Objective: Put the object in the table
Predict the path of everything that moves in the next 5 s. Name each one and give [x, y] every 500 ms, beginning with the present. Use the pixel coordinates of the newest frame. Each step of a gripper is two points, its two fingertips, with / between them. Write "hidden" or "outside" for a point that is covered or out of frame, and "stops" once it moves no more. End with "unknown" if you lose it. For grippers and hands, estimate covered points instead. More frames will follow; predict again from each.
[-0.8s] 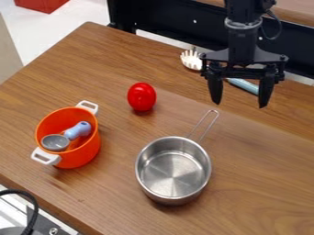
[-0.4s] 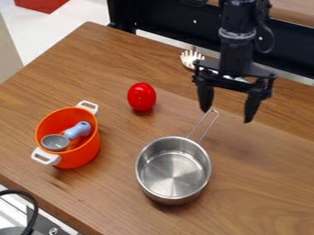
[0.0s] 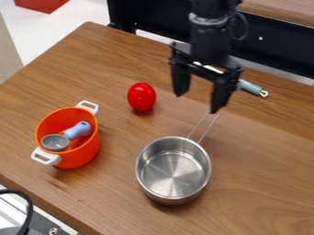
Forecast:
small steel pan with wire handle: [174, 168] [174, 168] [174, 168] [174, 168] [174, 168] [183, 168] [205, 158] [232, 129] [246, 109] [239, 103] [231, 98]
black robot gripper: [178, 96]/[214, 113] [166, 106]/[187, 131] [164, 123]/[180, 141] [163, 139]/[173, 151] [161, 155]/[166, 162] [163, 152]/[168, 159] [175, 143]/[181, 149] [197, 128]/[205, 131] [210, 118]/[218, 118] [206, 113]/[215, 111] [197, 108]/[206, 106]

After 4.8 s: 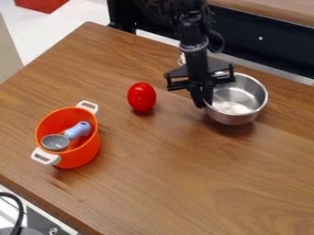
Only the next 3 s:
small steel pan with wire handle: [234, 98] [226, 99] [219, 99] [218, 102] [216, 105] stops
black robot gripper: [200, 108]/[209, 106] [193, 107]/[201, 105] [186, 106]/[194, 105] [180, 108]/[198, 107] [170, 108]/[203, 107] [169, 108]/[204, 110] [167, 109]/[206, 112]

